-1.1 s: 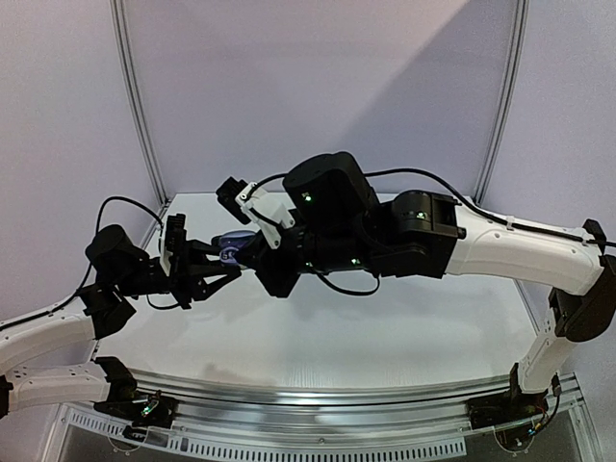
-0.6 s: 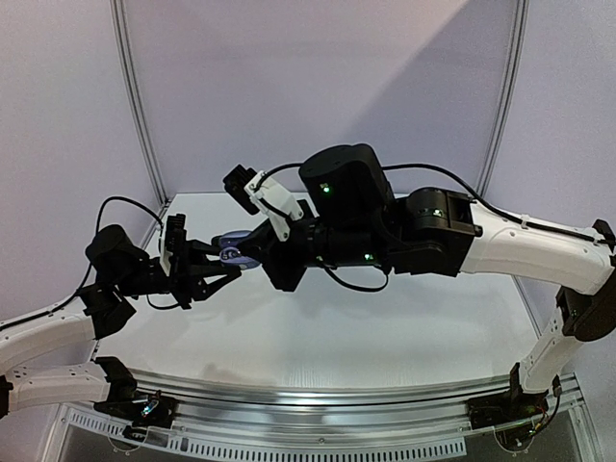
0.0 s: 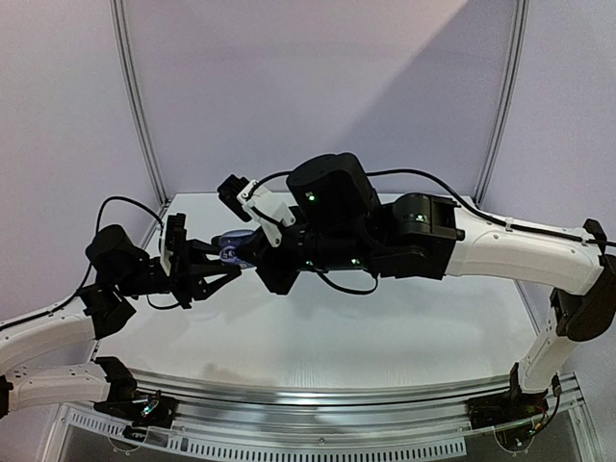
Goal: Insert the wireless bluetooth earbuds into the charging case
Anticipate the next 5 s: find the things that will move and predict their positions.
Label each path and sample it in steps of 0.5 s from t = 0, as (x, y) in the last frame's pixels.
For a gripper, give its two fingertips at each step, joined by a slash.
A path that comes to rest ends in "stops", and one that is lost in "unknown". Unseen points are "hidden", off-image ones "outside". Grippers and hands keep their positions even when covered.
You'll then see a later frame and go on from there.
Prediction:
robot's left gripper: (239, 257)/(239, 271) (239, 257)/(239, 271) (239, 257)/(239, 271) (239, 257)/(239, 271) (239, 257)/(239, 271) (239, 256)/(239, 270) (239, 255)/(240, 268) (235, 247)/(236, 259) (235, 246)/(236, 258) (233, 245)/(235, 257) (231, 242)/(233, 254)
robot's right gripper: (238, 251)/(238, 251) (236, 253)/(236, 253) (238, 240)/(242, 235) (234, 246)/(239, 239) (230, 246)/(232, 243) (228, 243)/(228, 242) (229, 243)/(229, 242) (227, 240)/(228, 238) (226, 243)/(229, 239) (222, 248)/(234, 233) (222, 237)/(241, 215)

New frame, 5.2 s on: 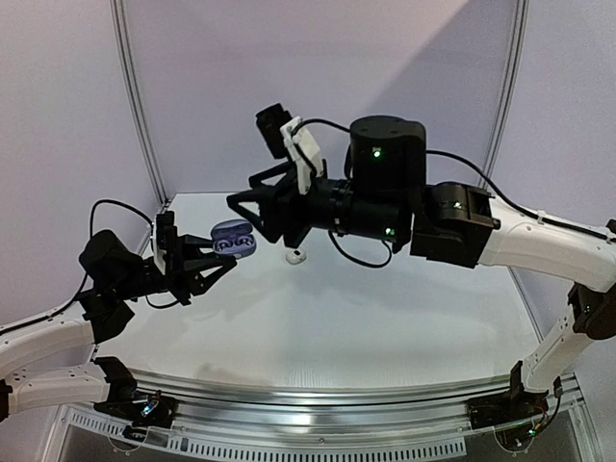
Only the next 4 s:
purple earbud charging case: (233, 239) (239, 265) (242, 266) (243, 274) (248, 293) (247, 300) (237, 301) (225, 300) (215, 299)
robot's left gripper: (233, 247)/(235, 260) (236, 264)/(238, 281) (238, 266)/(239, 282) (236, 275)/(238, 273) (242, 299)/(246, 292) (241, 312)/(249, 291) (221, 305)/(238, 278) (188, 298)/(214, 278) (141, 259)/(172, 253)
robot's right gripper: (230, 199)/(252, 180) (226, 234)/(245, 223) (230, 255)/(250, 241) (292, 225)/(329, 212) (304, 237)/(346, 226) (309, 229)/(351, 222) (380, 228)/(418, 242) (426, 255)/(459, 274) (460, 258)/(493, 272)

